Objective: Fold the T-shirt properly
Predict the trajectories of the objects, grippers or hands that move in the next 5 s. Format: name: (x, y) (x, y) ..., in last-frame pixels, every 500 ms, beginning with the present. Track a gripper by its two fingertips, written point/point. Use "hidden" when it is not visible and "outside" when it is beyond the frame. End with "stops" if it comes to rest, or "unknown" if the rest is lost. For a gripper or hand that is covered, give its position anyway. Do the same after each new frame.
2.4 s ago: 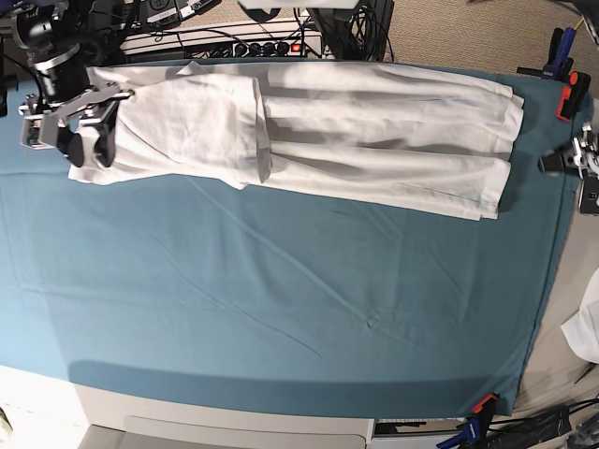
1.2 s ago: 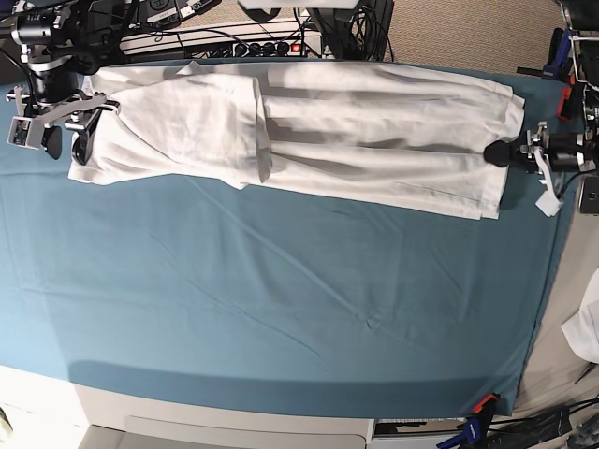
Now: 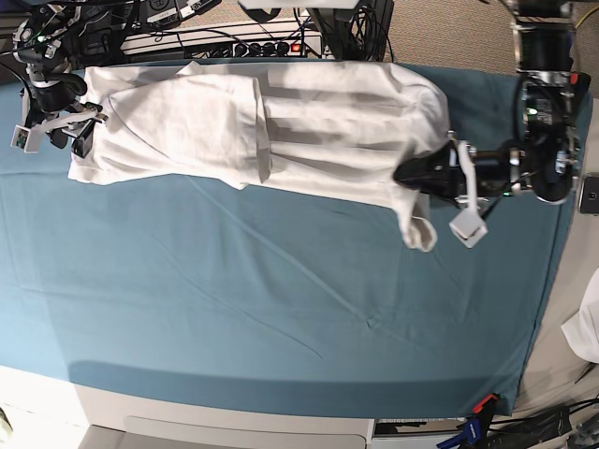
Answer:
white T-shirt: (270, 131) (256, 129) (243, 127) (229, 125) stops
robot's left gripper: (399, 185)/(398, 183) (304, 146)/(303, 144) (253, 125)/(252, 122) (250, 129)/(244, 112) (264, 153)/(264, 152) (311, 143)/(311, 143) (327, 147)/(327, 147) (305, 112)/(305, 112) (242, 66)/(242, 65) (244, 68)/(242, 60) (249, 72)/(245, 57)
robot's right gripper: (93, 146)/(73, 139) (92, 147)/(73, 140) (92, 147)/(72, 140) (92, 147)/(72, 140) (92, 147)/(72, 140) (92, 147)/(72, 140) (92, 147)/(72, 140) (92, 147)/(72, 140) (86, 150)/(67, 143) (70, 160)/(55, 154) (100, 115)/(88, 111)

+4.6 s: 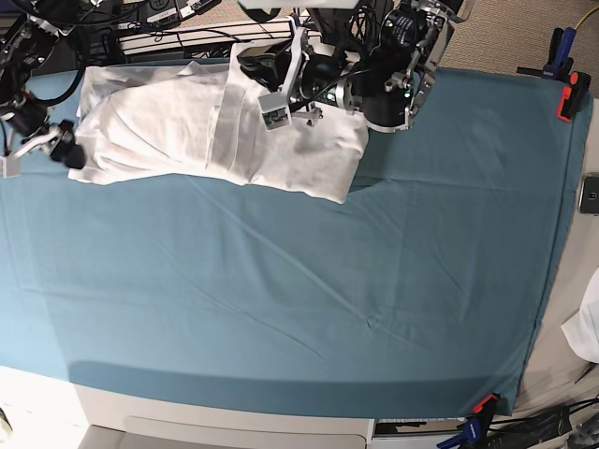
white T-shirt: (227, 123) (227, 123) (227, 123) (227, 123) (227, 123) (231, 122) (240, 121) (264, 120) (281, 120) (290, 119) (288, 118)
robot's left gripper: (245, 68)/(242, 60) (249, 72)/(245, 57) (249, 73)/(244, 58) (249, 73)/(244, 58) (247, 72)/(242, 57) (247, 72)/(242, 57) (269, 106)/(262, 91) (346, 146)/(337, 133) (373, 153)/(364, 141) stops
robot's right gripper: (86, 158)/(73, 153) (96, 116)/(84, 112) (103, 118)/(90, 114) (91, 121)/(79, 115) (113, 123)/(102, 118) (122, 118)/(120, 117) (132, 128)/(129, 128) (177, 101)/(172, 103) (247, 118)/(242, 121) (285, 117)/(279, 121) (285, 115)/(280, 118)

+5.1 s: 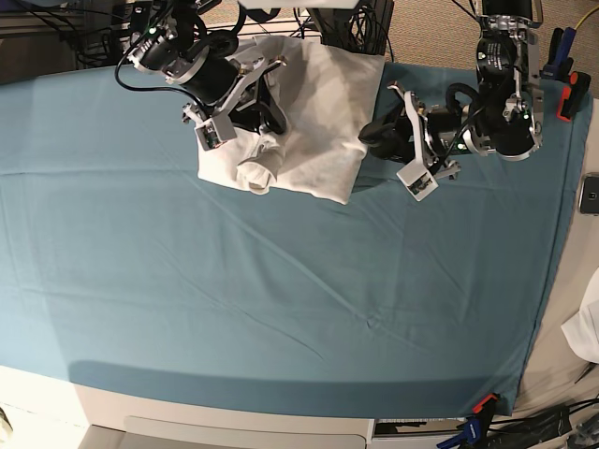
robot's left gripper: (373, 153)/(364, 141) (373, 153)/(363, 141) (373, 153)/(364, 141) (362, 149)/(354, 135) (331, 114)/(323, 96) (311, 97)/(296, 67) (319, 84)/(300, 58) (280, 74)/(260, 46) (294, 76)/(283, 63) (294, 84)/(292, 82) (331, 91)/(330, 90)
robot's right gripper: (286, 117)/(280, 120) (305, 117)/(290, 127) (337, 127)/(322, 140) (251, 164)/(233, 173) (185, 168)/(171, 172) stops

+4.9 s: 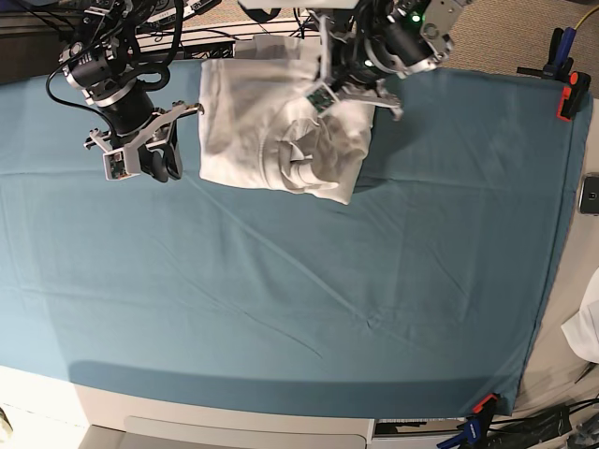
white T-shirt: (289, 119) (295, 118) (294, 117) (292, 116) (292, 115) (292, 115) (292, 114) (293, 116) (300, 122) (316, 131) (337, 141)
robot's left gripper: (318, 87)/(317, 86) (353, 96)/(351, 95) (355, 78)/(354, 77) (390, 108)/(368, 87) (393, 92)/(371, 72) (409, 83)/(386, 65) (395, 82)/(372, 66) (383, 77)/(381, 75) (408, 115)/(405, 114) (407, 149)/(404, 147) (404, 191)/(401, 189)
robot's right gripper: (182, 166)/(171, 169) (182, 166)/(171, 169) (182, 166)/(171, 169) (187, 165)/(162, 171) (224, 152)/(209, 157) (215, 164)/(210, 166) (214, 165)/(211, 166) (213, 165)/(211, 166) (216, 147)/(215, 148) (231, 123)/(230, 123) (267, 120)/(266, 120)

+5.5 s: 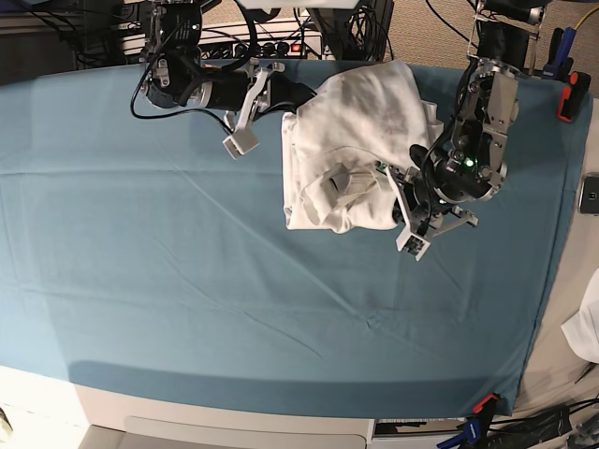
robot's left gripper: (398, 219)/(395, 218) (401, 226)/(393, 222) (437, 256)/(422, 248) (439, 235)/(438, 235) (412, 169)/(411, 169) (389, 156)/(389, 156) (408, 168)/(407, 168) (428, 182)/(427, 181) (482, 181)/(482, 181) (497, 44)/(497, 44) outside
robot's right gripper: (315, 93)/(314, 94) (313, 92)/(312, 93) (295, 100)/(288, 104) (253, 140)/(253, 140) (351, 124)/(350, 124) (336, 126)/(335, 126) (336, 93)/(336, 93) (320, 109)/(319, 109) (169, 147)/(168, 147) (107, 40)/(106, 40) outside

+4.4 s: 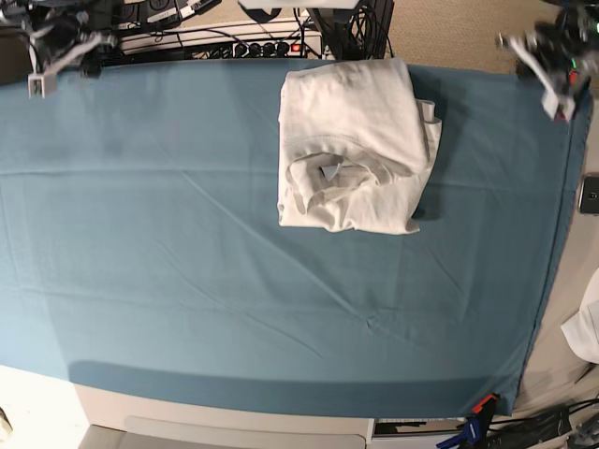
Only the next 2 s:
robot's left gripper: (522, 79)/(521, 79) outside (356, 1)/(356, 0) (349, 2)/(349, 2) (461, 32)/(460, 32)
robot's right gripper: (102, 63)/(102, 63) outside (226, 18)/(226, 18) (221, 30)/(221, 29) (220, 29)/(220, 29)

